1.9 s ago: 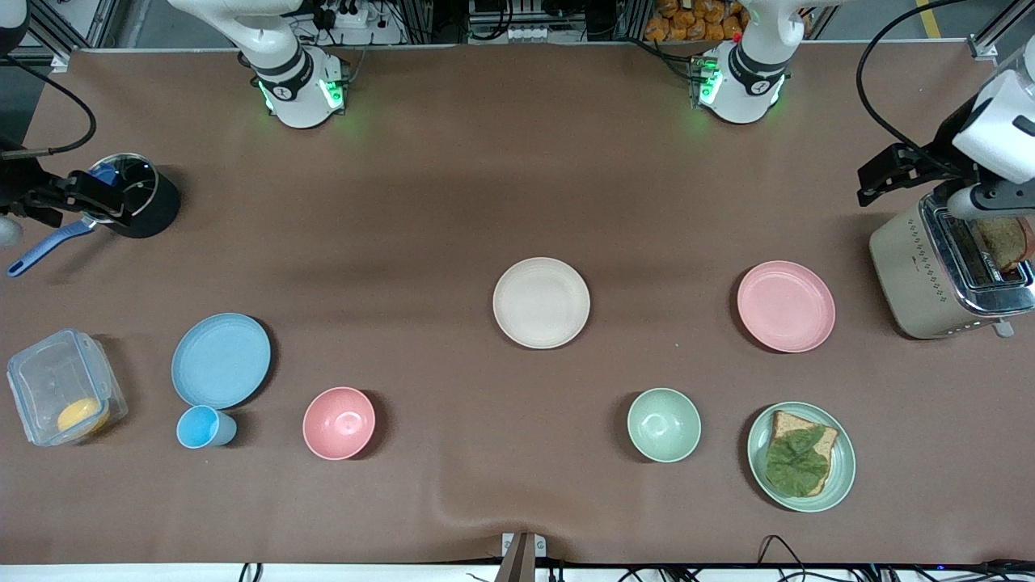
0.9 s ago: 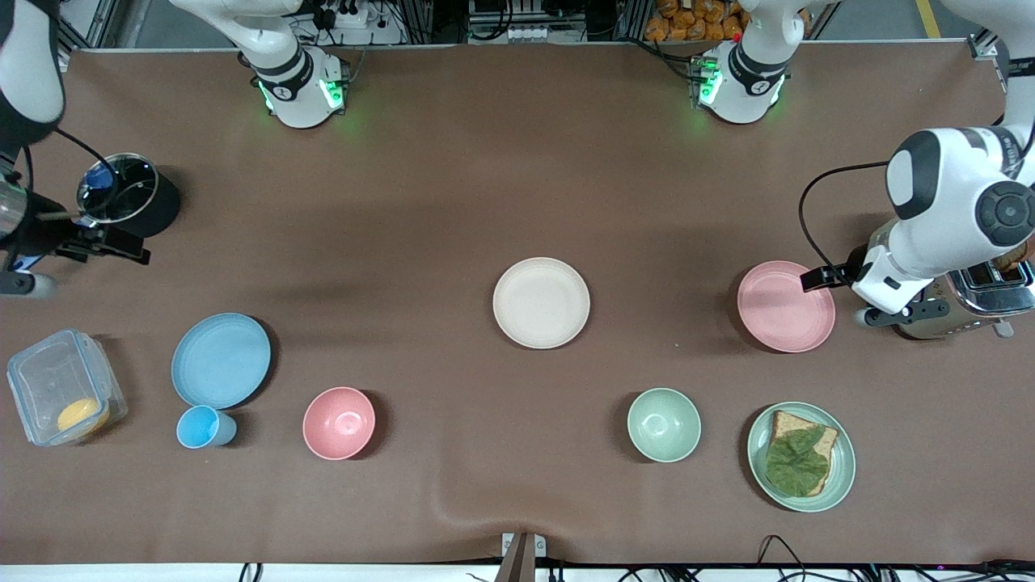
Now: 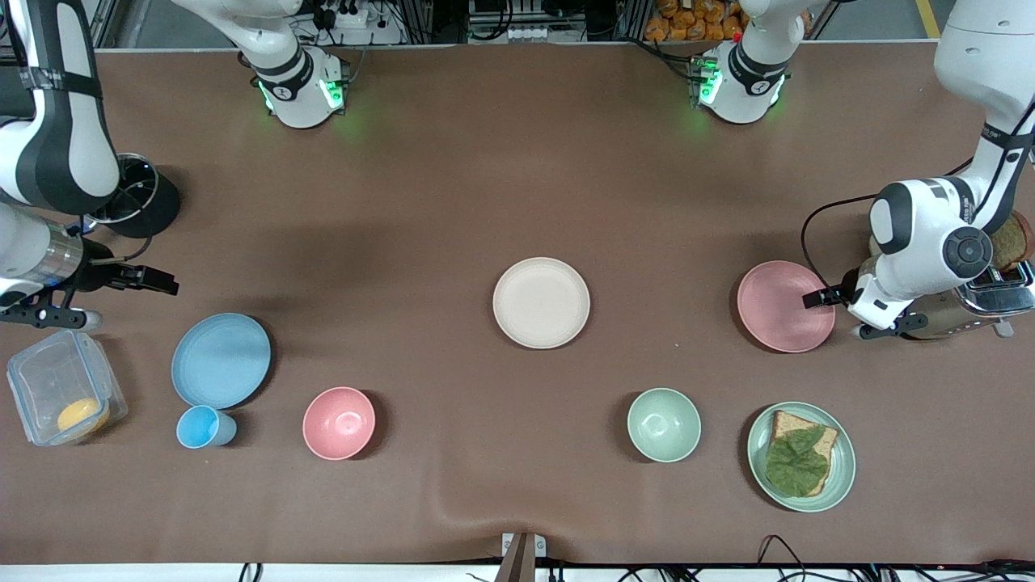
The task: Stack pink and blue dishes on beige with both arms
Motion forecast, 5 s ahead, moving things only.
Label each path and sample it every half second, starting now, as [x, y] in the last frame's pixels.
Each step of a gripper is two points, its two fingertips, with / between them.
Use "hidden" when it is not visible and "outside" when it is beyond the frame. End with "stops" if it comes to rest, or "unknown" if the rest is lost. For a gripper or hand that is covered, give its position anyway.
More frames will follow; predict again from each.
pink plate: [786, 306] [785, 306] [773, 310] [748, 317] [666, 305] [584, 296] [555, 299] [542, 301] stops
blue plate: [222, 360] [222, 360] [222, 360] [222, 360] [222, 360] [222, 360] [223, 358] [227, 355] [230, 348] [246, 339] [312, 327]
robot's left gripper: [808, 305]/[844, 297] [811, 304]/[833, 299] [820, 303]/[822, 303] [801, 312]/[804, 312] [720, 299]/[723, 299] [624, 282]/[627, 282] [599, 287]/[601, 286] [586, 289]/[588, 288] [579, 298]/[596, 294] [700, 331]/[749, 315] [838, 286]/[900, 271]
robot's right gripper: [125, 285]/[174, 289] [126, 287]/[173, 291] [129, 293]/[175, 297] [142, 301]/[185, 305] [149, 327]/[190, 330] [160, 344]/[200, 346] [174, 347]/[196, 348] [184, 350]/[186, 350] [182, 346]/[183, 346] [185, 336]/[187, 336] [263, 321]/[265, 321]

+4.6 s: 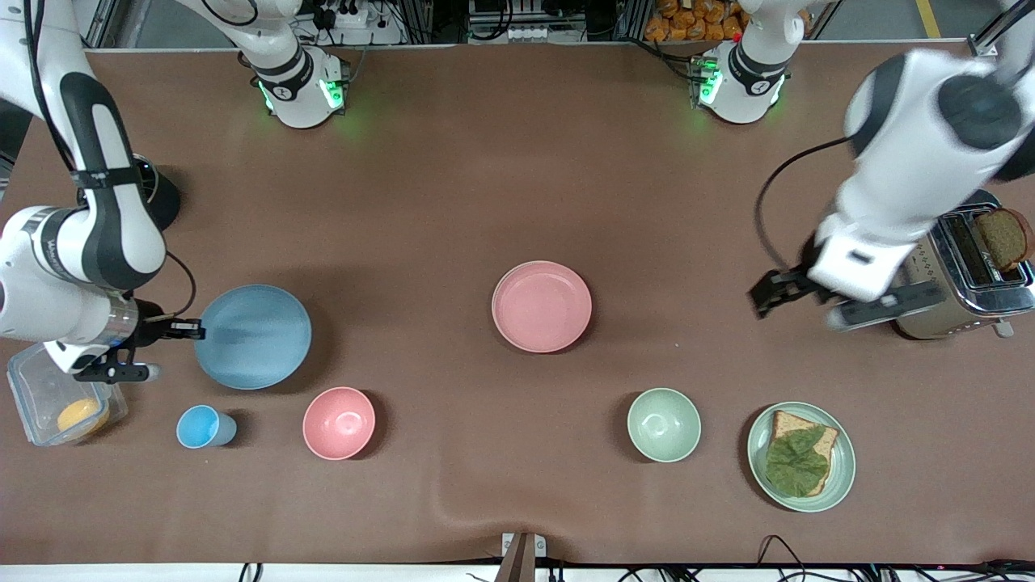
blue plate: [252, 336] [337, 323] [421, 309] [472, 297] [527, 310] [535, 306] [551, 292] [547, 295] [542, 298] stops
robot's left gripper: [761, 314]/[816, 300] [843, 279]/[906, 264] [853, 261]/[919, 244] [846, 259]/[911, 243] [848, 260]/[913, 243] [863, 257]/[929, 240] [883, 241]/[953, 227] [873, 241]/[941, 228] [865, 240]/[932, 231] [853, 236]/[919, 228] [854, 235]/[921, 228]
robot's right gripper: [199, 334]/[201, 334] [297, 315]/[298, 315] [369, 295]/[370, 295] [422, 278]/[424, 278] [482, 286]/[484, 286] [491, 280]/[493, 281] [509, 266]/[510, 267] [500, 269]/[501, 270] [459, 268]/[480, 281] [356, 268]/[396, 278] [274, 279]/[319, 281]

